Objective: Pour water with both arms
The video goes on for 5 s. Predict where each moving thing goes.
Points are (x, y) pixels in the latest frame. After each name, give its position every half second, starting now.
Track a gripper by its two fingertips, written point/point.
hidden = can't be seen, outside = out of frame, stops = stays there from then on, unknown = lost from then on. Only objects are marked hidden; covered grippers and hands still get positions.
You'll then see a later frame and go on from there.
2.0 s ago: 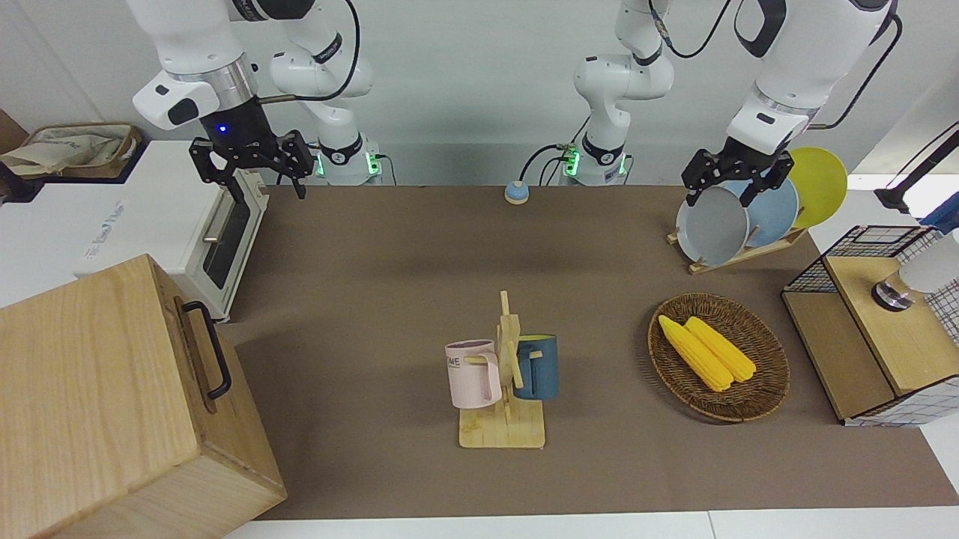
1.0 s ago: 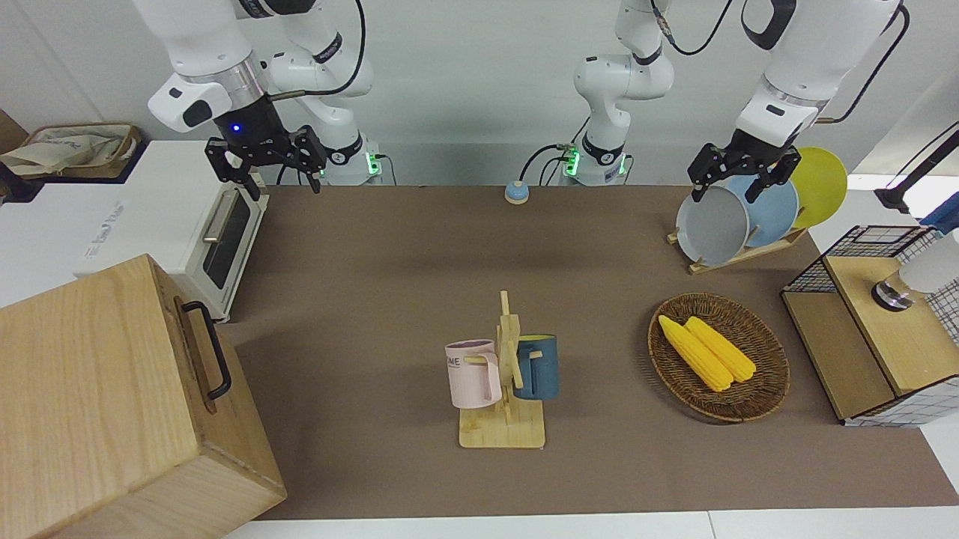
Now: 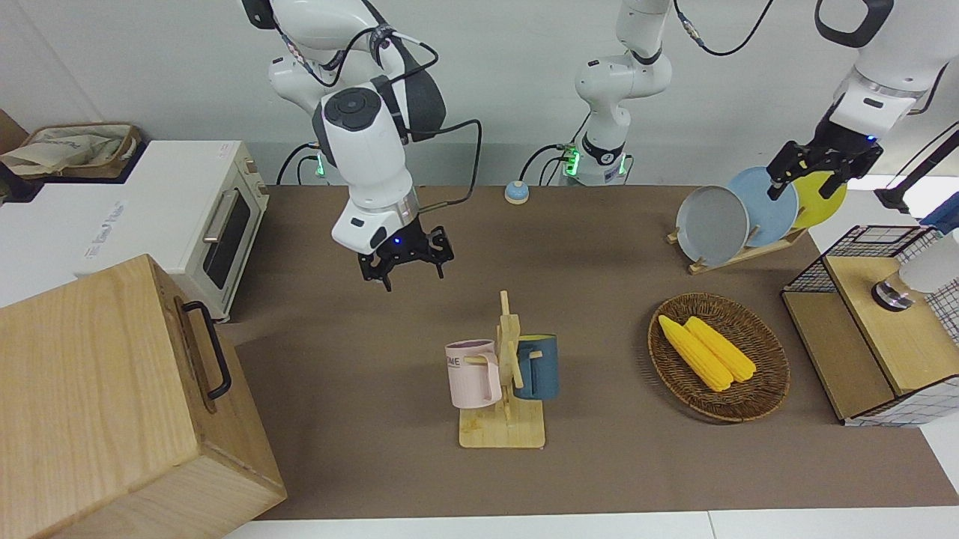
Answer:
pink mug: (474, 373) (474, 373) (474, 373) (474, 373) (474, 373) (476, 373) (473, 372) (468, 375) (463, 378) (457, 382) (435, 389)
left gripper: (388, 290)/(442, 277) (406, 334)/(459, 319) (411, 352)/(459, 338) (418, 358)/(453, 347) (430, 361)/(453, 351) (445, 363)/(456, 355) (444, 366)/(452, 359) (440, 370)/(447, 363) (434, 373)/(441, 366) (427, 376)/(435, 368) (405, 382)/(412, 374)
right gripper: (773, 198)/(824, 198) (839, 203)/(886, 206) (875, 205)/(919, 204) (897, 211)/(939, 208) (907, 225)/(945, 217) (912, 242)/(943, 227) (910, 258)/(937, 238) (910, 265)/(930, 244) (909, 272)/(922, 251) (908, 278)/(913, 259) (908, 279)/(913, 262)

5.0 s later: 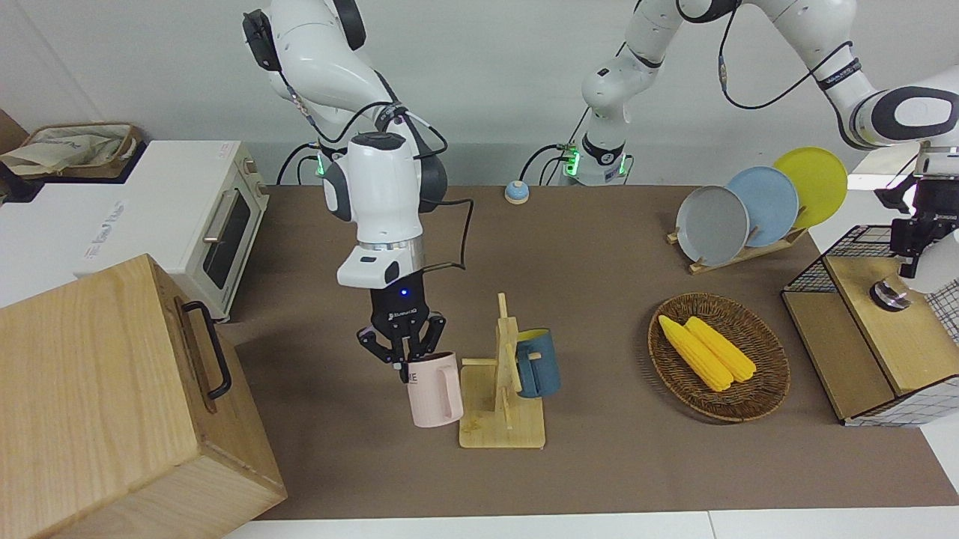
pink mug: (435, 389) (399, 392) (394, 358) (390, 321) (431, 282) (494, 255) (530, 258) (551, 270) (564, 277) (571, 282) (573, 284)
white bottle with silver cap: (925, 271) (950, 261) (928, 248) (902, 235) (850, 224) (781, 214) (728, 211) (701, 214) (690, 216) (680, 217) (670, 217)
left gripper: (405, 382)/(412, 374) (369, 383)/(377, 376) (367, 351)/(375, 344) (366, 316)/(376, 309) (408, 278)/(420, 272) (472, 250)/(483, 246) (509, 253)/(519, 250) (531, 265)/(541, 262) (544, 271)/(555, 269) (548, 271)/(565, 269) (540, 265)/(571, 263)
right gripper: (908, 279)/(913, 262) (942, 269)/(943, 252) (912, 260)/(917, 243) (878, 251)/(888, 233) (823, 241)/(835, 224) (756, 231)/(770, 215) (704, 227)/(724, 213) (677, 228)/(699, 217) (667, 230)/(691, 219) (658, 230)/(682, 220) (647, 230)/(672, 221)

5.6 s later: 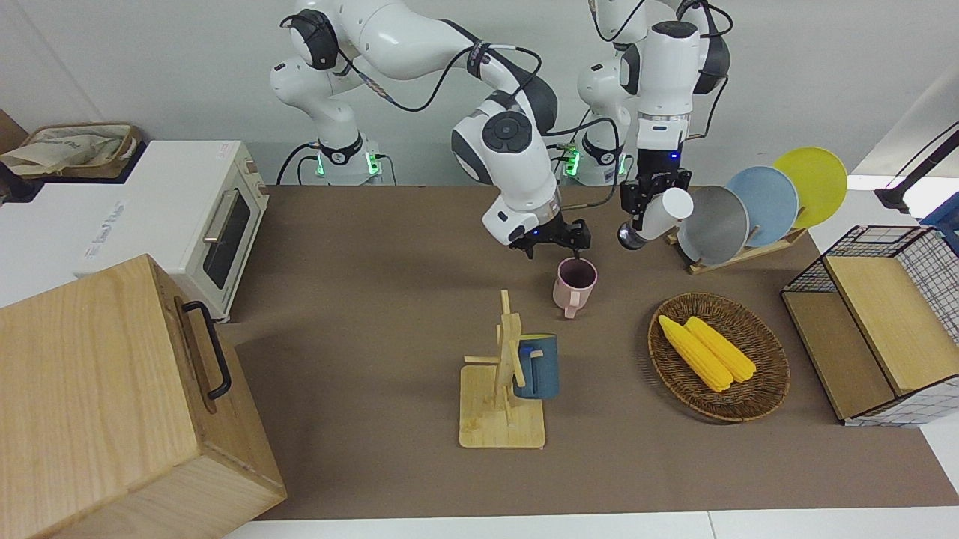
white bottle with silver cap: (658, 217) (624, 216) (607, 218) (593, 222) (580, 226) (576, 225) (578, 228) (583, 234) stops
left gripper: (530, 258)/(578, 255) (466, 250)/(513, 252) (416, 254)/(465, 256) (371, 260)/(421, 262) (325, 267)/(378, 267) (301, 265)/(356, 264) (293, 264)/(348, 263) (280, 264)/(334, 265) (267, 265)/(321, 267) (261, 262)/(315, 265) (254, 257)/(310, 260)
right gripper: (635, 229)/(661, 222) (600, 227)/(627, 222) (584, 227)/(612, 224) (571, 229)/(601, 227) (559, 230)/(590, 230) (555, 229)/(588, 230) (557, 230)/(590, 230) (562, 234)/(594, 232) stops

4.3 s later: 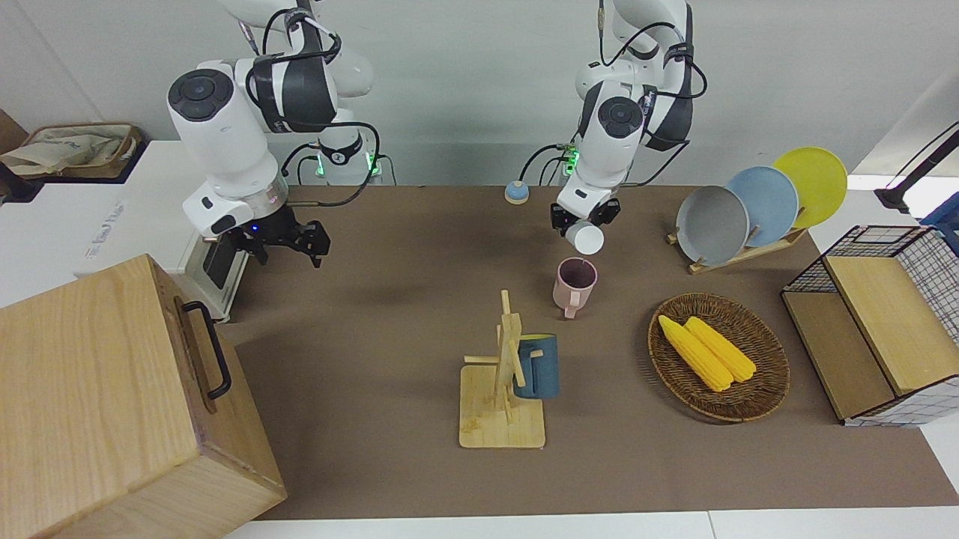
white bottle with silver cap: (584, 237) (585, 233) (586, 229) (587, 226) (589, 223) (621, 227) (685, 225) (763, 220) (846, 215) (918, 223) (946, 245)
left gripper: (264, 265)/(318, 268) (257, 259)/(313, 262) (250, 254)/(307, 257) (244, 249)/(303, 252) stops
right gripper: (563, 235)/(595, 232) (564, 233)/(596, 231) (565, 231)/(598, 229) (566, 229)/(599, 227) (568, 228)/(601, 226) (598, 235)/(625, 227) (661, 237)/(680, 224) (739, 235)/(750, 219) (821, 232)/(830, 215) (898, 238)/(905, 220) (939, 251)/(943, 235)

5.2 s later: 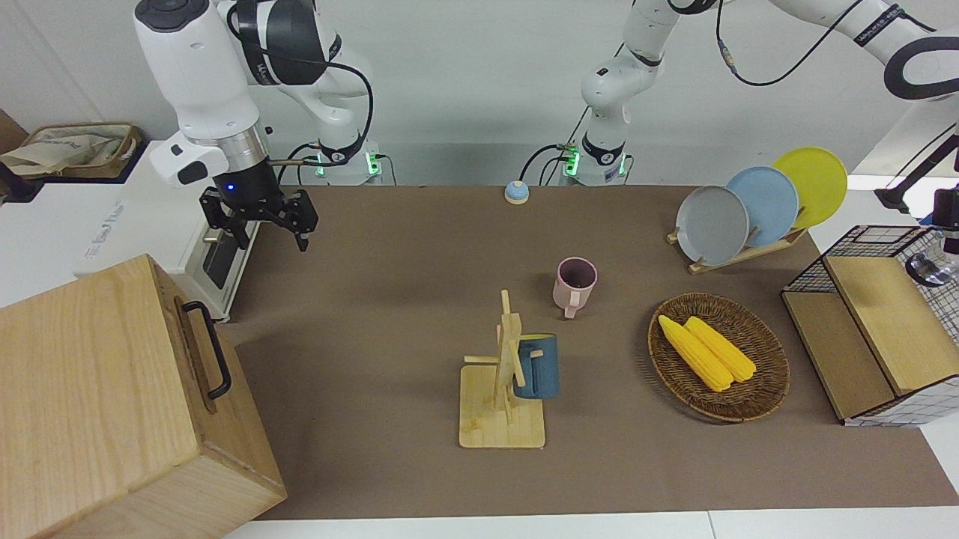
white bottle with silver cap: (956, 252) (950, 266) (944, 274) (938, 280) stops
right gripper: (953, 255)/(957, 240) (942, 276)/(946, 260) (932, 283)/(938, 266) (923, 292)/(929, 274) (916, 293)/(928, 271) (914, 292)/(929, 269) (914, 285)/(932, 263) (906, 266)/(933, 245) (870, 239)/(909, 227) (834, 214)/(883, 210) (775, 210)/(826, 209)

